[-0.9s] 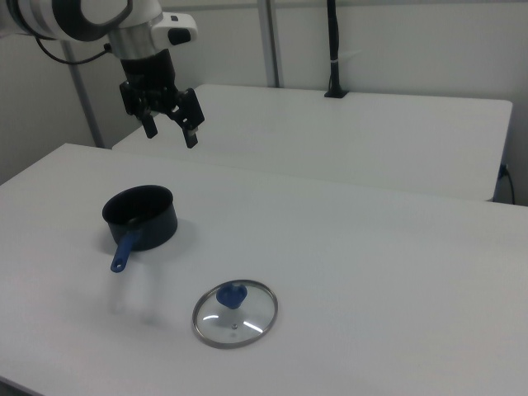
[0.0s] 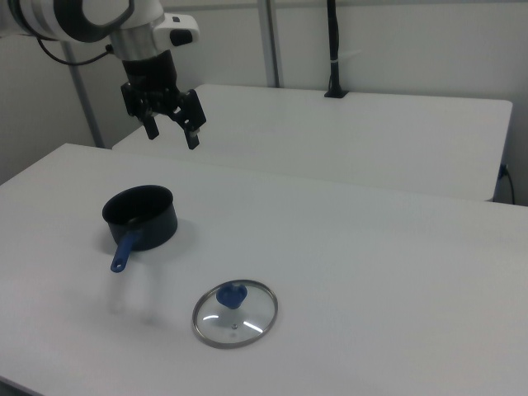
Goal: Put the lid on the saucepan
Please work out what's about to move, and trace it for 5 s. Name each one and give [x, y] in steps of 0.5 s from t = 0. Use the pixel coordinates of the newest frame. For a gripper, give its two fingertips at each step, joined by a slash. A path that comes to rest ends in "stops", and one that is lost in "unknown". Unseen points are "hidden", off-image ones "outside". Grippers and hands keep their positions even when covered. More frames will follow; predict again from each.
glass lid with blue knob: [235, 313] [235, 313] [235, 313] [231, 299] [226, 282] [220, 265] [189, 241] [158, 217] [138, 202] stops
gripper: [194, 147]/[157, 138] [235, 212]/[194, 207] [249, 285]/[212, 276] [252, 300]/[216, 290] [249, 304]/[223, 296] [234, 257]/[209, 250] [161, 167]/[141, 161] [133, 188]/[116, 184] [146, 194]/[130, 189] [147, 187]/[125, 179] [153, 133]/[129, 125]

